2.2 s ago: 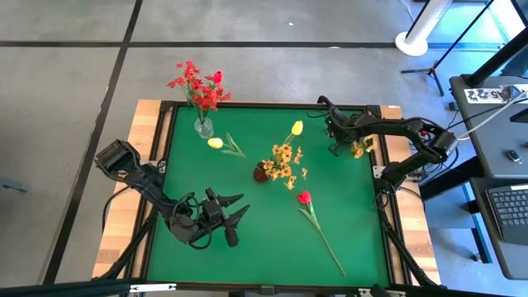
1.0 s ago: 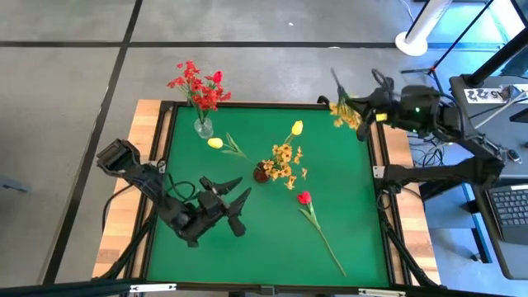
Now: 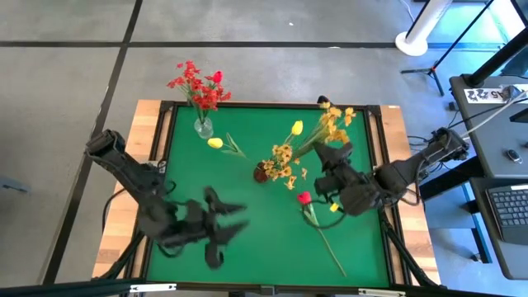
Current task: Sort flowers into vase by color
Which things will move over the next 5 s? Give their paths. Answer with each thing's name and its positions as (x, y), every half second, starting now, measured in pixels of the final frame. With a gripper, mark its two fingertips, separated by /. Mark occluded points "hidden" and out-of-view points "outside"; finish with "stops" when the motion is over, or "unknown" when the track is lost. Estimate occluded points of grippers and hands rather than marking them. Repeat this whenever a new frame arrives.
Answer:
yellow flower bunch: (327, 131) (314, 147) (306, 155) (304, 153) (307, 152) stops
robot's left gripper: (244, 205)/(247, 219) (260, 201)/(261, 212) (266, 198)/(266, 205) (267, 191)/(269, 198) (268, 190)/(269, 191) (269, 188)/(269, 188) (270, 191)/(270, 191) (270, 181)/(272, 186) (268, 169)/(270, 174) (273, 192)/(274, 198) (276, 186)/(278, 192)
robot's right gripper: (315, 142)/(315, 142) (308, 161)/(308, 161) (298, 169)/(298, 169) (296, 167)/(296, 167) stops

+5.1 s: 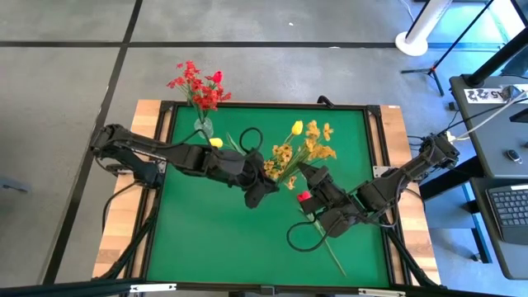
yellow flower bunch: (309, 149) (305, 140) (295, 134) (278, 133) (260, 132) (255, 130) (266, 126) (274, 130) (280, 144) (281, 154) (279, 160)
robot's left gripper: (275, 184)/(277, 189) (277, 182)/(277, 183) (263, 157)/(263, 158) (240, 154)/(240, 155) (241, 173)/(241, 173) (261, 158)/(261, 159) (265, 154)/(266, 155) (268, 157)/(268, 158) (271, 165)/(271, 165) (273, 170)/(273, 171) (275, 178)/(276, 179)
robot's right gripper: (299, 164)/(299, 164) (301, 163)/(300, 161) (302, 180)/(306, 169) (324, 201)/(325, 183) (339, 204)/(337, 189) (344, 194)/(342, 179) (341, 194)/(340, 180) (345, 191)/(344, 175) (330, 174)/(329, 160) (301, 179)/(297, 165) (278, 183)/(275, 173)

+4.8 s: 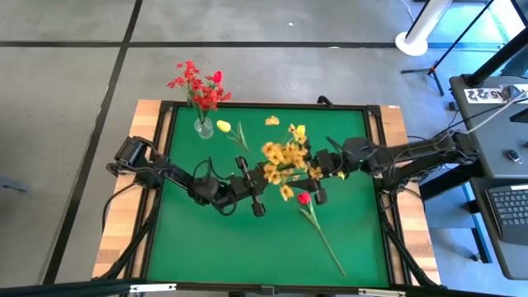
yellow flower bunch: (282, 158) (274, 162) (283, 165) (275, 164) (274, 165) (272, 167) (270, 169) (262, 164) (248, 167) (231, 148) (245, 140)
robot's left gripper: (276, 174)/(276, 175) (273, 178)/(274, 181) (254, 176)/(258, 182) (257, 173)/(262, 182) (275, 172)/(281, 185) (268, 174)/(274, 186) (272, 175)/(273, 177) (262, 174)/(262, 174) (251, 175)/(251, 175) (244, 162)/(244, 162) (252, 154)/(252, 154)
robot's right gripper: (284, 183)/(280, 169) (276, 176)/(276, 175) (276, 176)/(276, 176) (276, 177)/(276, 177) (276, 178)/(276, 178) (276, 178)/(276, 178) (276, 178)/(276, 178) (285, 182)/(282, 169) (314, 169)/(311, 145) (321, 167)/(321, 150) (318, 174)/(317, 159)

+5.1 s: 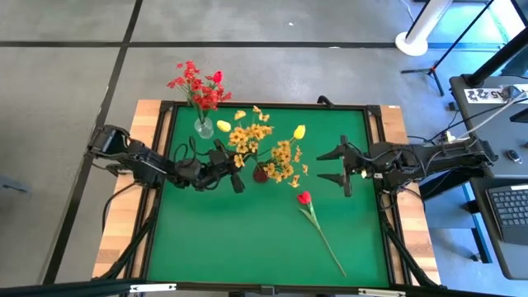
red tulip: (314, 221) (314, 221) (314, 221) (314, 221) (314, 221) (313, 222) (312, 223) (310, 223) (310, 222) (309, 216) (306, 203)
robot's left gripper: (252, 152)/(252, 152) (254, 152)/(255, 154) (249, 157)/(255, 167) (238, 162)/(246, 174) (226, 190)/(230, 204) (228, 201)/(231, 214) (230, 197)/(233, 210) (230, 197)/(233, 210) (230, 197)/(233, 209) (232, 194)/(236, 206) (246, 196)/(248, 212)
robot's right gripper: (317, 175)/(317, 159) (316, 176)/(316, 161) (316, 175)/(316, 161) (317, 176)/(318, 162) (317, 188)/(320, 176) (317, 217)/(321, 206) (309, 224)/(314, 213) (305, 227)/(309, 215) (305, 223)/(310, 213) (307, 218)/(308, 217) (303, 203)/(303, 203)

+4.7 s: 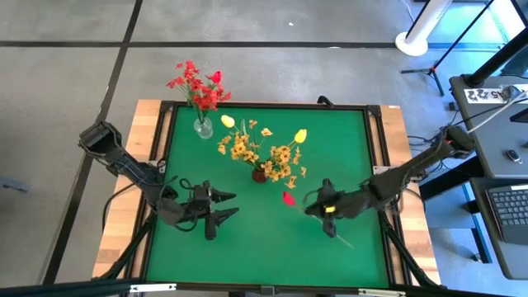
red tulip: (308, 213) (305, 197) (302, 195) (299, 193) (278, 187) (231, 177) (215, 158) (205, 141) (187, 125) (174, 108) (172, 101)
robot's left gripper: (236, 196)/(238, 209) (261, 193)/(262, 211) (296, 182)/(299, 200) (299, 185)/(301, 196) (290, 187)/(290, 188) (222, 175)/(222, 175) (226, 155)/(226, 155) (210, 153)/(210, 153) (191, 126)/(191, 126) (178, 106)/(178, 106) (171, 99)/(171, 99)
robot's right gripper: (305, 212)/(305, 212) (305, 200)/(305, 200) (304, 200)/(303, 200) (300, 202)/(300, 202) (312, 208)/(308, 196) (340, 203)/(329, 179) (336, 202)/(328, 180) (333, 204)/(325, 183) (330, 197)/(325, 175) (328, 195)/(324, 174) (326, 194)/(322, 173)

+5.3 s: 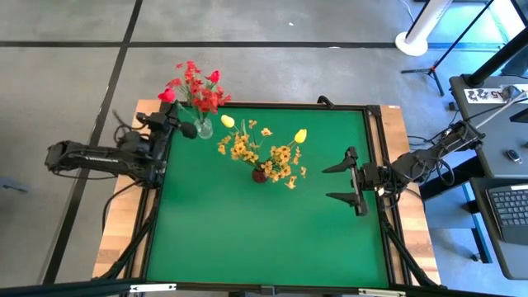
red tulip: (175, 101) (191, 109) (186, 111) (179, 113) (183, 116) stops
robot's left gripper: (176, 100)/(176, 100) (190, 107)/(193, 108) (184, 106)/(196, 111) (175, 114)/(191, 118) (186, 128)/(199, 135) (210, 162)/(213, 176) (229, 165)/(230, 168) (217, 154)/(217, 154) (208, 158)/(208, 158) (211, 167)/(211, 167) (211, 165)/(211, 165)
robot's right gripper: (326, 194)/(322, 173) (326, 194)/(322, 173) (325, 191)/(323, 170) (324, 187)/(323, 165) (324, 188)/(323, 167) (321, 190)/(320, 168) (320, 165)/(320, 153) (342, 150)/(343, 147) (341, 157)/(341, 156) (333, 164)/(333, 164) (332, 159)/(332, 159)

